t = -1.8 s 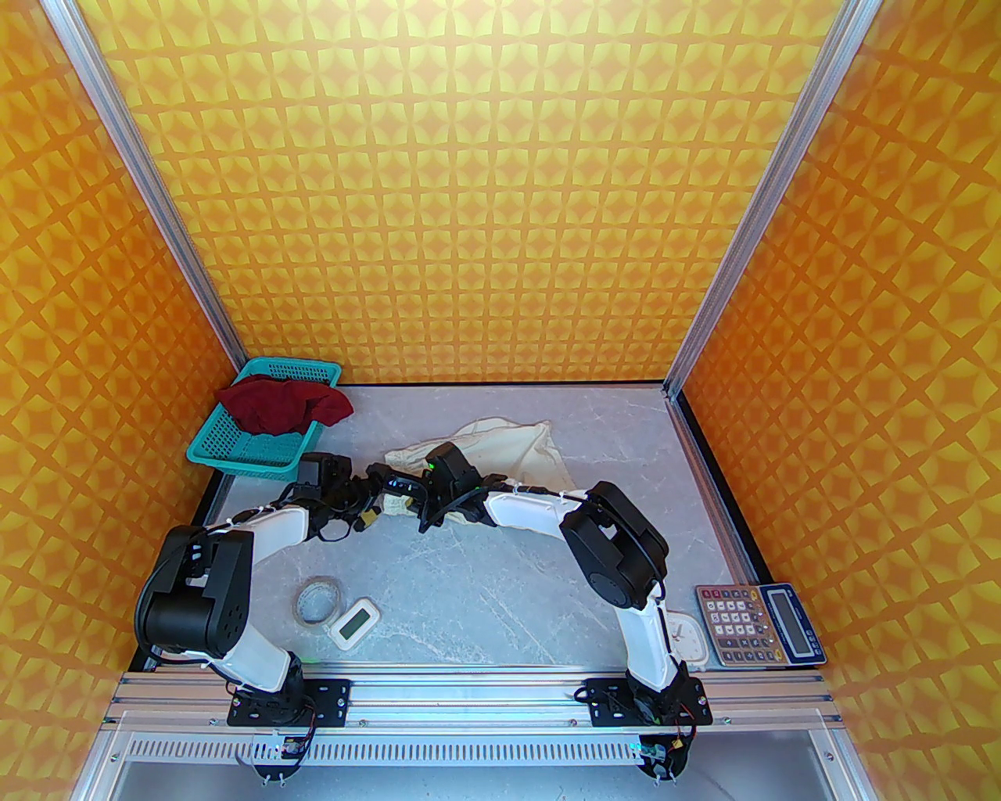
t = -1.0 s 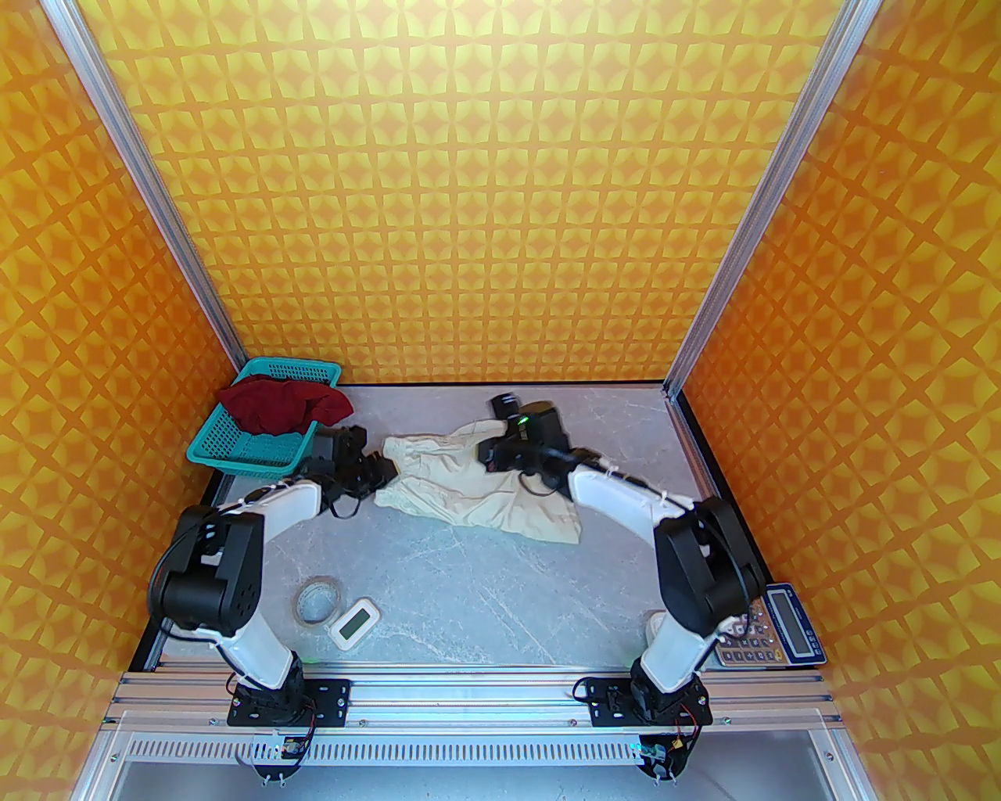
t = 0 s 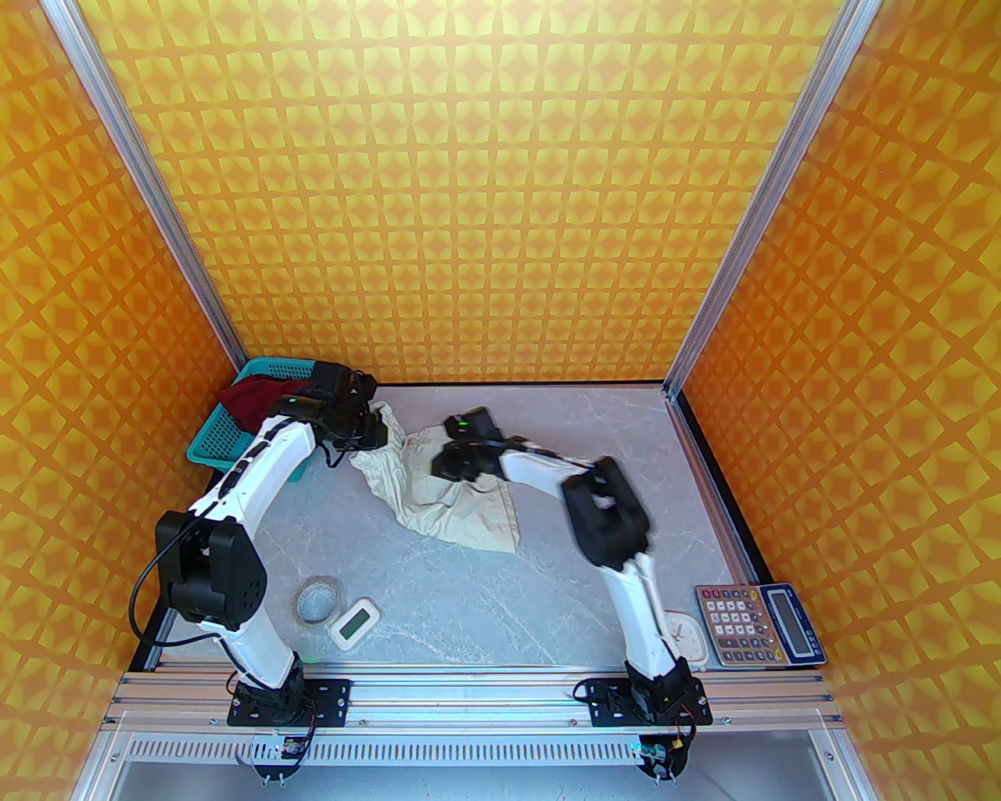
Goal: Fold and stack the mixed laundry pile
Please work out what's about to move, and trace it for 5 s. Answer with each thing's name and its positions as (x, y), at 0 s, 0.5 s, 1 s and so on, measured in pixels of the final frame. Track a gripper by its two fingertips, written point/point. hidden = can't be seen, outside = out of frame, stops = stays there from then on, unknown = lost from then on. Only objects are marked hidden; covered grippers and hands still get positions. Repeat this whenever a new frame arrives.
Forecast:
cream garment: (441, 483) (438, 490) (446, 498) (463, 508) (468, 512) stops
left gripper: (386, 435)/(385, 424) (397, 432)/(396, 421) (418, 443)/(418, 432) (474, 476)/(474, 466) (518, 493)/(518, 483) (465, 501)/(465, 488) (446, 521)/(446, 510) (441, 518)/(441, 505) (461, 524)/(468, 507) (513, 577)/(519, 566) (521, 571)/(524, 560)
right gripper: (432, 472)/(433, 462) (399, 521)/(399, 510) (461, 505)/(463, 494) (521, 540)/(522, 530) (524, 537)/(526, 524) (494, 510)/(494, 496) (491, 505)/(491, 494) (507, 512)/(507, 501) (504, 526)/(505, 515) (571, 526)/(549, 507) (583, 541)/(555, 513)

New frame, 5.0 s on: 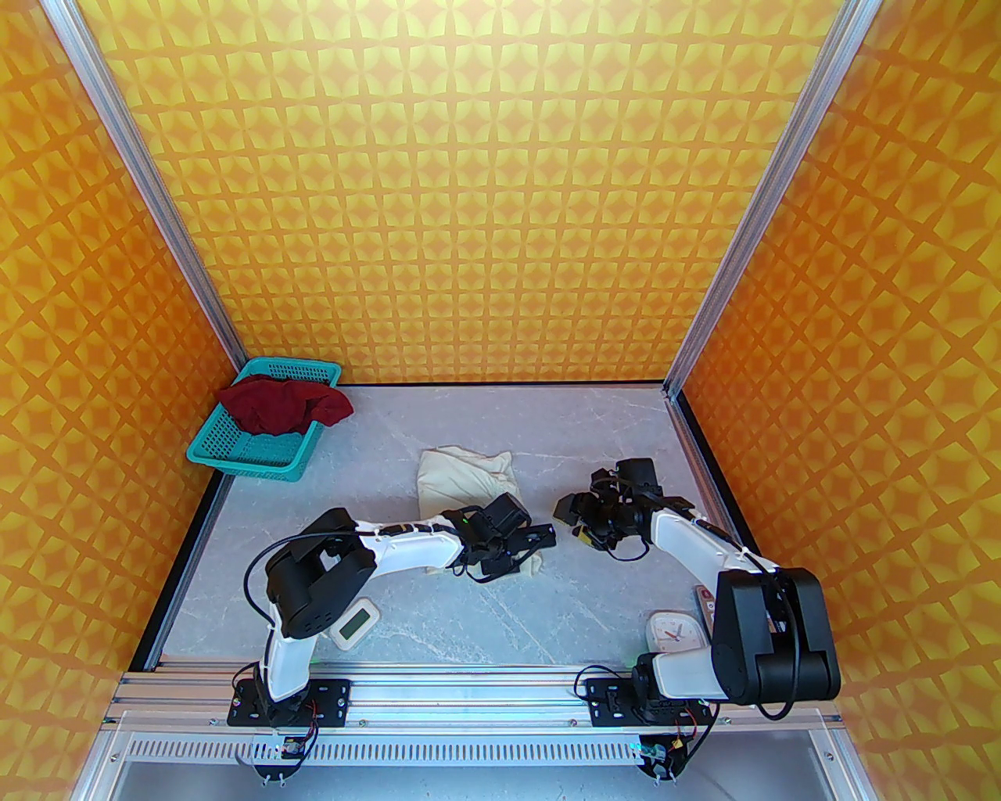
cream garment: (474, 515) (469, 517) (465, 518) (485, 507) (539, 478) (593, 450) (632, 434) (649, 434) (662, 435) stops
left gripper: (521, 571)/(524, 560) (514, 566)/(517, 555) (507, 564)/(510, 553) (495, 562)/(499, 549) (478, 555)/(485, 537) (461, 547)/(470, 525) (443, 534)/(454, 509) (425, 512)/(435, 487) (401, 489)/(409, 464) (355, 463)/(358, 440) (309, 436)/(308, 416)
right gripper: (583, 541)/(555, 513) (558, 549)/(532, 515) (533, 548)/(508, 512) (532, 525)/(511, 494) (569, 487)/(554, 461) (605, 450)/(597, 428) (626, 427)/(622, 408) (624, 426)/(621, 407) (614, 429)/(611, 410) (571, 444)/(569, 427) (528, 460)/(527, 444)

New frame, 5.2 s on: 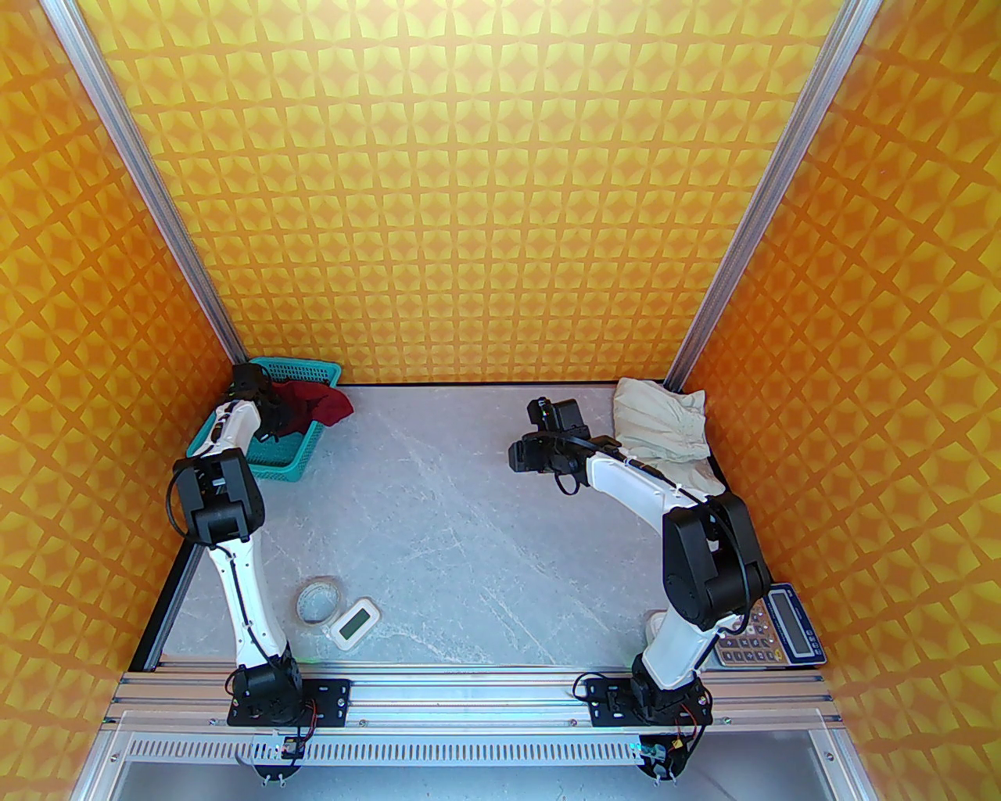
dark red t-shirt: (288, 404) (364, 405) (440, 407) (498, 419) (486, 470) (474, 521) (474, 514) (474, 508) (478, 503) (483, 502) (489, 495)
left gripper: (291, 425)/(288, 407) (338, 400)/(335, 383) (386, 374)/(383, 360) (426, 375)/(424, 361) (437, 481)/(439, 463) (447, 587)/(455, 565) (433, 564)/(438, 547) (418, 542)/(421, 529) (410, 523)/(411, 512) (411, 513)/(411, 504) (407, 501)/(407, 491)
right gripper: (511, 466)/(510, 451) (523, 469)/(523, 454) (535, 472)/(536, 457) (543, 476)/(545, 461) (539, 484)/(542, 468) (535, 493)/(540, 476) (535, 508)/(538, 491) (535, 524)/(536, 506) (539, 515)/(541, 497) (553, 488)/(556, 475) (568, 477)/(571, 467)

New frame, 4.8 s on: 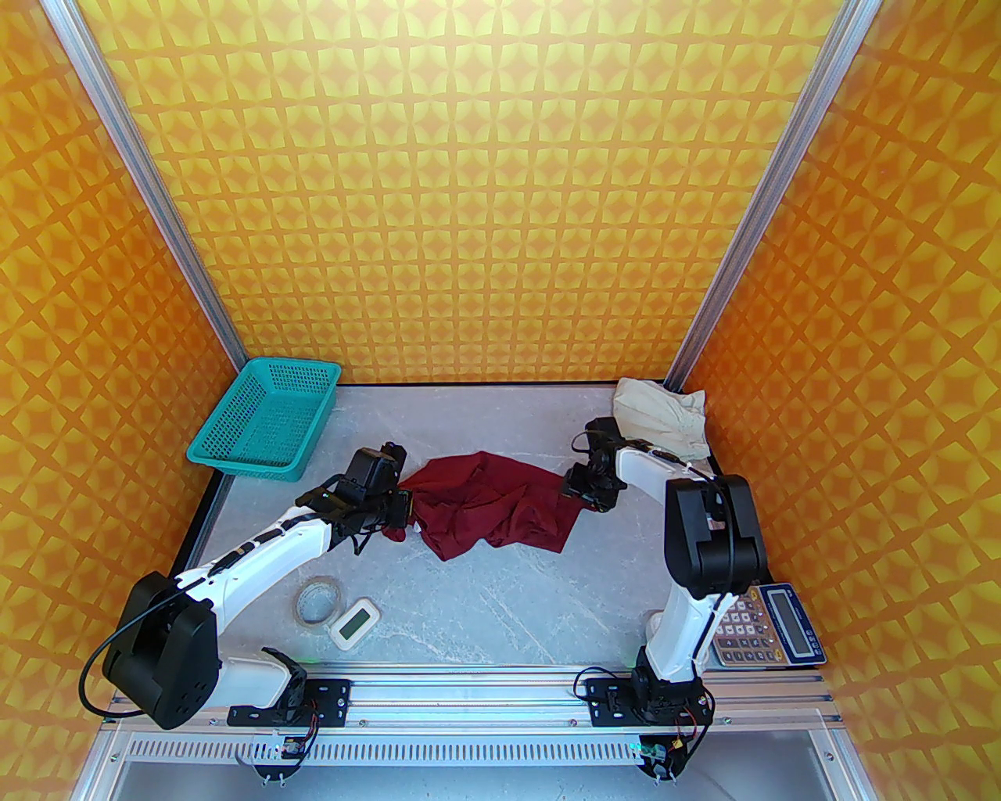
dark red t-shirt: (483, 502) (497, 484) (479, 462) (472, 483) (472, 499) (470, 497) (467, 495) (466, 494) (458, 481) (444, 460) (454, 404)
left gripper: (411, 513)/(411, 504) (400, 482)/(400, 473) (344, 454)/(340, 443) (353, 406)/(351, 395) (371, 409)/(369, 396) (365, 453)/(364, 437) (360, 496)/(359, 477) (353, 509)/(352, 497) (344, 478)/(343, 469) (335, 430)/(332, 420) (323, 360)/(319, 348)
right gripper: (563, 490)/(566, 480) (574, 458)/(577, 448) (621, 438)/(626, 427) (618, 429)/(623, 417) (601, 464)/(600, 449) (597, 525)/(585, 507) (593, 586)/(570, 565) (577, 598)/(562, 583) (580, 542)/(577, 530) (601, 462)/(606, 450) (616, 382)/(623, 369)

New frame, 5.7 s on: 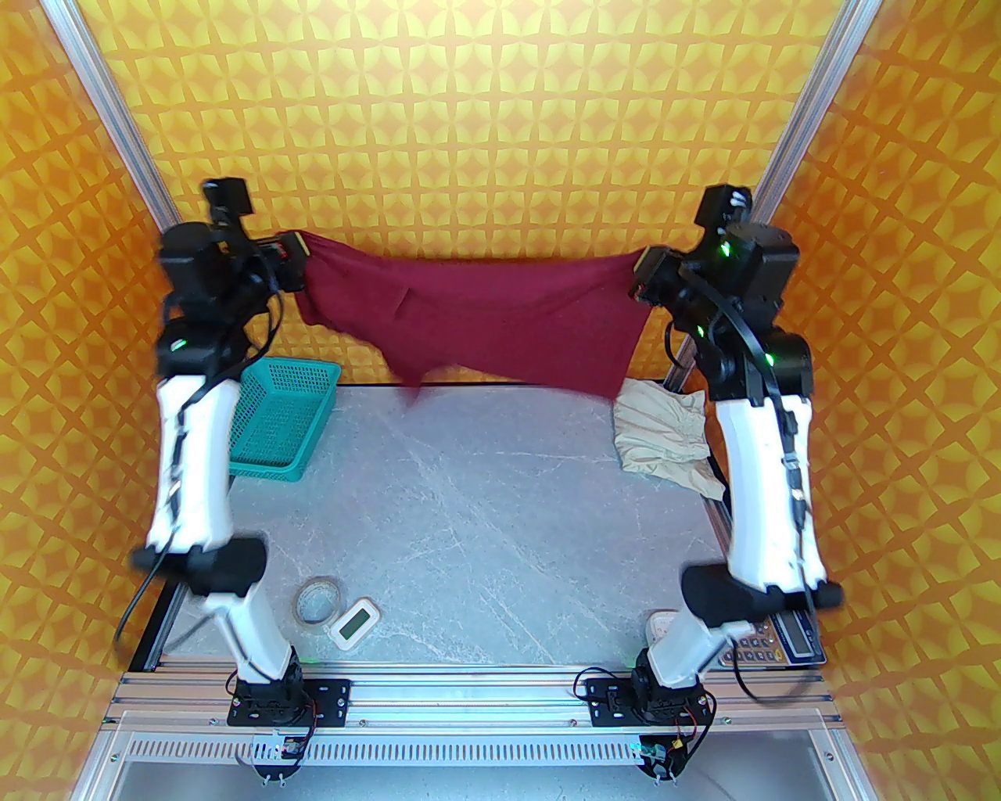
dark red t-shirt: (477, 314) (465, 429) (466, 483) stops
left gripper: (307, 253)/(300, 241) (355, 465)/(353, 454) (366, 532)/(363, 522) (366, 514)/(364, 496) (380, 481)/(378, 460) (401, 441)/(397, 424) (414, 421)/(408, 408) (398, 484)/(393, 469) (385, 530)/(381, 513) (391, 512)/(386, 497) (406, 465)/(403, 449)
right gripper: (635, 269)/(643, 255) (586, 472)/(590, 462) (585, 554)/(590, 543) (587, 539)/(591, 524) (578, 499)/(582, 483) (568, 451)/(572, 437) (556, 425)/(561, 412) (539, 484)/(544, 469) (526, 530)/(529, 514) (545, 507)/(548, 492) (567, 446)/(571, 431)

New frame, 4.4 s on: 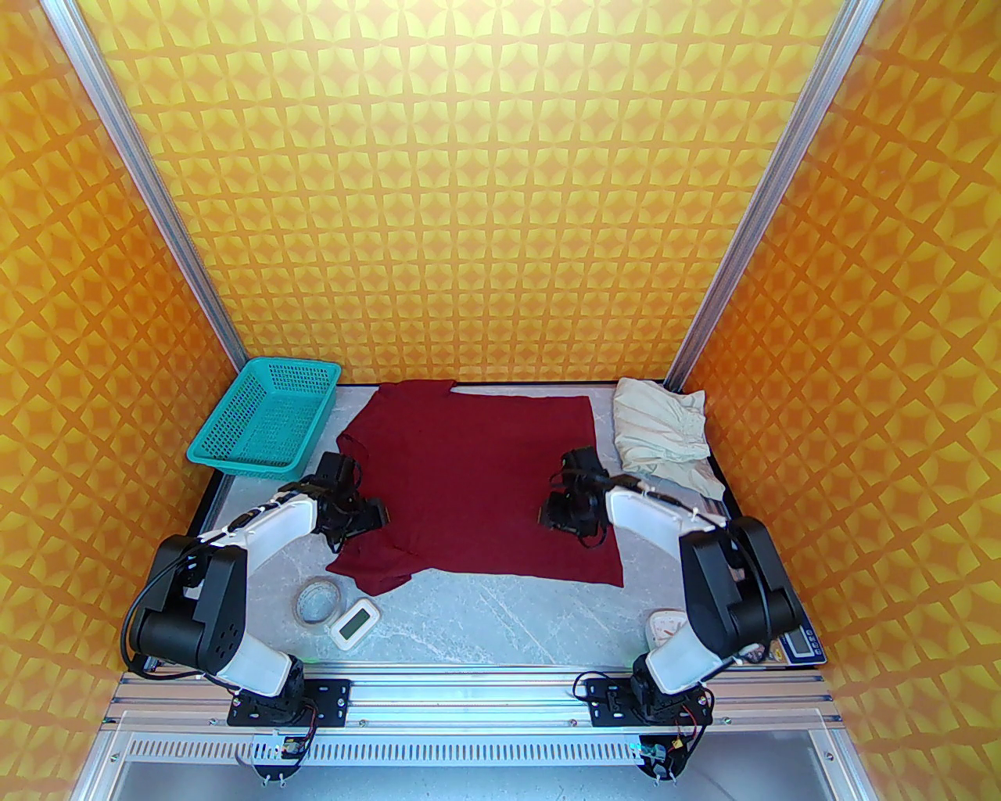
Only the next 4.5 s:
left gripper: (388, 522)/(383, 507) (402, 472)/(399, 455) (421, 436)/(418, 425) (427, 411)/(424, 402) (421, 419)/(416, 404) (376, 509)/(370, 494) (371, 538)/(365, 522) (367, 543)/(362, 529) stops
right gripper: (540, 521)/(543, 507) (566, 451)/(569, 435) (571, 425)/(576, 415) (579, 415)/(583, 404) (582, 413)/(588, 399) (599, 510)/(592, 491) (616, 564)/(600, 543) (622, 579)/(607, 559) (621, 572)/(609, 556) (615, 554)/(607, 543)

